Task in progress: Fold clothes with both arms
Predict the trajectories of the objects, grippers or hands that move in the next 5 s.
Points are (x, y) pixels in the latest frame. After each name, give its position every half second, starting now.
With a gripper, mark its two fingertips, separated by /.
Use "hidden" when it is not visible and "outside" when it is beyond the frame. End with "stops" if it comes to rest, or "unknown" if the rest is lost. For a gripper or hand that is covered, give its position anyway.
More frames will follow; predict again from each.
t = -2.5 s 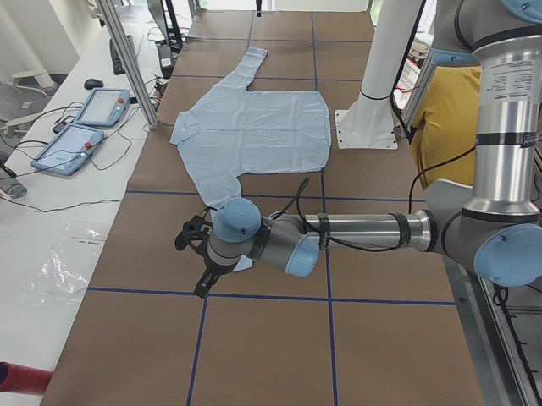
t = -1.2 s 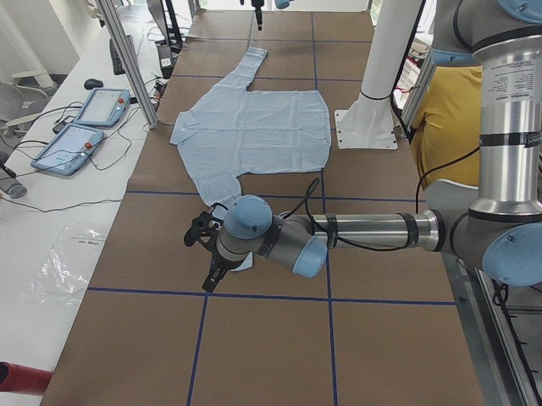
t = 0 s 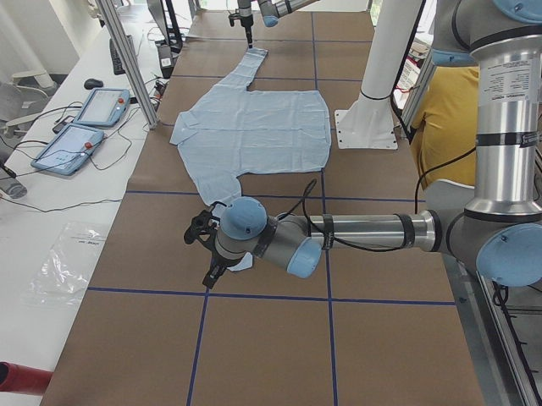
robot's left gripper: (212, 280)/(230, 253) (212, 280)/(230, 254) (212, 280)/(230, 254) (213, 281)/(230, 255) (212, 280)/(230, 254) (213, 275)/(231, 249) (216, 271)/(234, 244) (217, 268)/(234, 242) (217, 268)/(235, 242) (218, 269)/(232, 241) (219, 262)/(228, 234)
robot's right gripper: (251, 49)/(250, 42) (252, 50)/(251, 44) (252, 51)/(251, 46) (252, 50)/(251, 49) (250, 49)/(250, 49) (248, 58)/(248, 58) (238, 84)/(238, 84) (222, 106)/(222, 106) (227, 121)/(227, 121) (228, 128)/(228, 128) (228, 135)/(235, 131)

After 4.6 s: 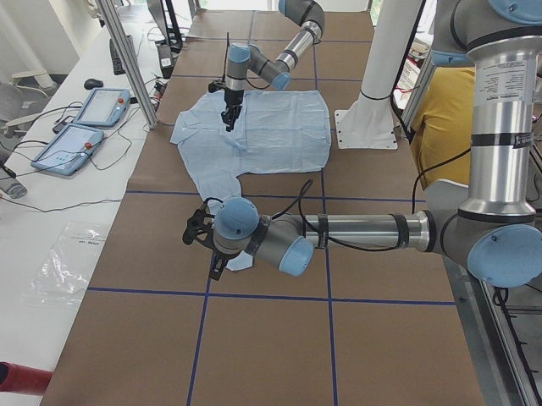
light blue long-sleeved shirt: (246, 142) (246, 142) (246, 142) (246, 142) (246, 142) (246, 142) (246, 141) (247, 139) (248, 137) (250, 135) (252, 133)
robot's left gripper: (217, 270)/(230, 242) (219, 261)/(227, 235) (215, 274)/(221, 250) (223, 271)/(227, 252) (227, 271)/(231, 255) (229, 272)/(232, 259) (232, 261)/(232, 261) (221, 207)/(221, 206) (234, 138)/(234, 138) (236, 99)/(235, 99) (245, 91)/(244, 91)
robot's right gripper: (228, 131)/(230, 129) (227, 134)/(236, 129) (222, 121)/(233, 116) (221, 114)/(232, 110) (221, 112)/(231, 108) (221, 112)/(231, 108) (220, 109)/(231, 105) (219, 81)/(228, 77) (223, 56)/(230, 52) (227, 52)/(233, 48) (229, 51)/(235, 47)

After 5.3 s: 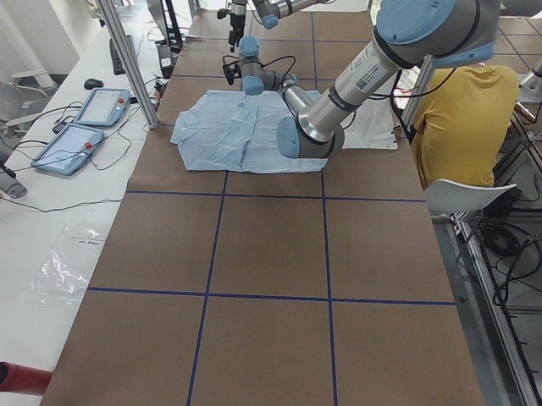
robot's left gripper: (248, 93)/(245, 83) (254, 96)/(248, 78) (265, 109)/(260, 90) (265, 111)/(260, 91) (263, 111)/(258, 91) (263, 114)/(258, 94) (263, 116)/(257, 96) (263, 116)/(257, 96) (262, 116)/(256, 96) (263, 118)/(257, 98) (287, 144)/(281, 125)
robot's right gripper: (232, 53)/(238, 48) (248, 73)/(254, 68) (283, 90)/(290, 82) (301, 96)/(309, 88) (309, 94)/(317, 88) (314, 94)/(322, 87) (316, 95)/(323, 89) (314, 96)/(321, 89) (315, 95)/(318, 92) stops

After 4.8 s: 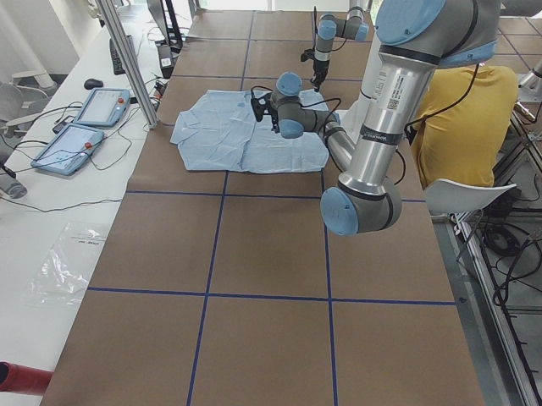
light blue long-sleeved shirt: (253, 132) (253, 132) (253, 132) (253, 132) (253, 131) (255, 128) (257, 124) (250, 125) (242, 127) (234, 129) (229, 129)
robot's left gripper: (273, 130)/(267, 111) (306, 163)/(299, 145) (324, 175)/(316, 160) (326, 171)/(321, 162) (322, 166)/(322, 166) (324, 155)/(324, 155) (331, 134)/(331, 134) (308, 118)/(308, 118) (270, 125)/(270, 125) (248, 134)/(248, 134) (220, 142)/(220, 142)
robot's right gripper: (316, 92)/(316, 92) (316, 90)/(316, 90) (317, 91)/(317, 91) (317, 90)/(317, 90) (315, 90)/(315, 90) (316, 86)/(316, 86) (321, 73)/(321, 73) (302, 68)/(302, 68) (271, 64)/(272, 64) (248, 72)/(248, 72) (233, 75)/(233, 75)

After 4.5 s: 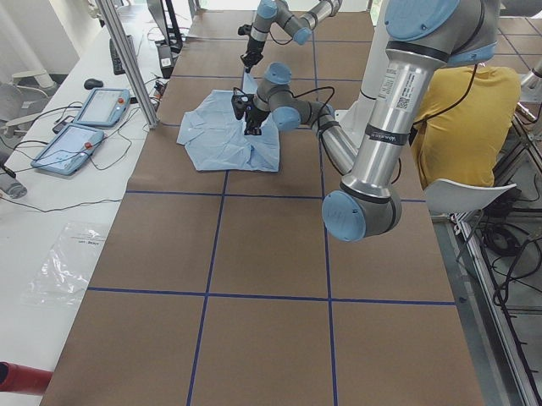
robot's left gripper: (247, 134)/(247, 134) (220, 142)/(220, 142) (205, 152)/(205, 152) (201, 161)/(201, 161) (200, 164)/(200, 164) (200, 164)/(200, 163) (196, 168)/(194, 158) stops
robot's right gripper: (248, 72)/(248, 72) (233, 75)/(233, 75) (224, 78)/(224, 78) (218, 85)/(218, 85) (218, 86)/(218, 86) (218, 87)/(219, 87) (220, 86)/(231, 84) (247, 89)/(259, 86) (254, 90)/(267, 87) (259, 93)/(265, 91) (263, 90)/(263, 90)

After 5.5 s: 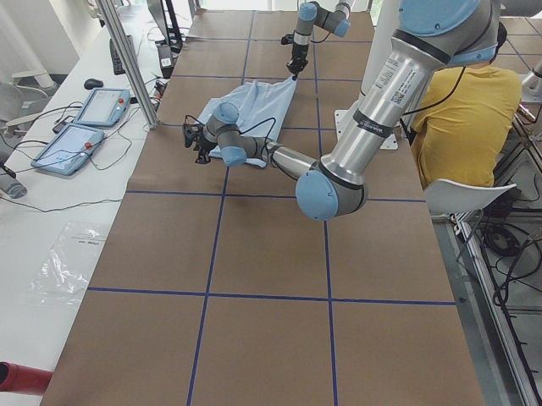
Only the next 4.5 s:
light blue long-sleeved shirt: (246, 121) (269, 116) (290, 111) (290, 111) (290, 111) (290, 111) (288, 112) (285, 112) (274, 118) (257, 127)
robot's left gripper: (197, 163)/(196, 152) (216, 150)/(213, 138) (254, 145)/(247, 127) (281, 147)/(272, 131) (293, 150)/(284, 135) (292, 149)/(284, 137) (289, 151)/(283, 140) (277, 149)/(277, 148) (242, 143)/(242, 143) (200, 141)/(200, 141)
robot's right gripper: (292, 81)/(292, 81) (340, 76)/(340, 75) (325, 73)/(334, 67) (283, 74)/(297, 69) (271, 78)/(284, 72) stops

